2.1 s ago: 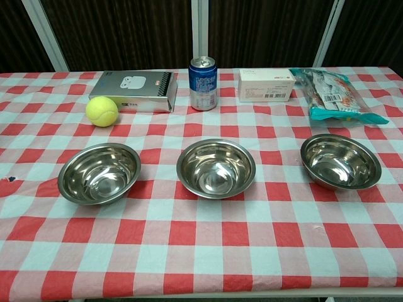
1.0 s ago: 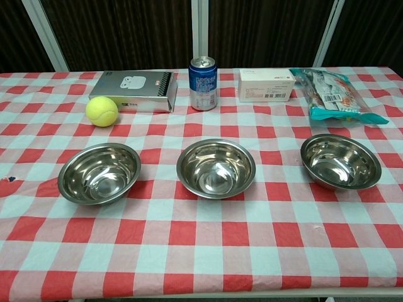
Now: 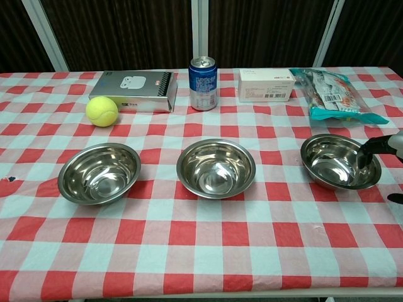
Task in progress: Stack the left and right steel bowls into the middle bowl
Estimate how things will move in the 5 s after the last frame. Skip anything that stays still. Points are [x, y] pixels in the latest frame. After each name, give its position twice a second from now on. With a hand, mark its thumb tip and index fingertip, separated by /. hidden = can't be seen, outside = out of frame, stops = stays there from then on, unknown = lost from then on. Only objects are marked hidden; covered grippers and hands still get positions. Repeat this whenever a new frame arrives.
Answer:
steel bowl: [341, 162] [341, 162] [340, 162] [346, 156] [334, 139] [270, 134] [224, 155] [217, 167] stops
right robot hand: [388, 198]/[361, 168] [370, 194]/[344, 167] [358, 189]/[346, 175] [354, 185]/[357, 180] [338, 173]/[346, 168] [279, 171]/[285, 164] [248, 184]/[236, 168] [279, 149]/[249, 117] outside outside outside

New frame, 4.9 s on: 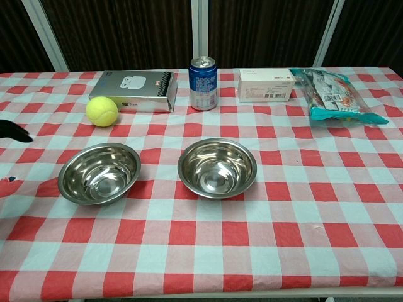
steel bowl: [100, 174] [100, 174] [100, 174] [100, 174] [100, 174] [101, 174] [106, 168] [119, 154] [172, 141] [203, 140] [215, 150]
left robot hand: [0, 189]/[32, 140] [45, 222]/[95, 169] [57, 220]/[99, 184] [54, 218]/[87, 193] [66, 208]/[89, 192] [76, 204]/[85, 195] [85, 199]/[79, 194] [96, 187]/[91, 182] [146, 174]/[143, 167] [177, 175]/[174, 168] [195, 183]/[191, 175]

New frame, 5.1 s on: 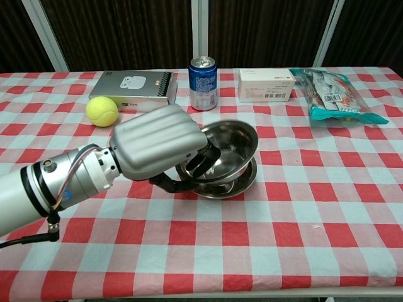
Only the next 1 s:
steel bowl: [217, 153] [217, 164] [217, 167]
left robot hand: [198, 184]/[194, 177] [161, 160]/[181, 141] outside

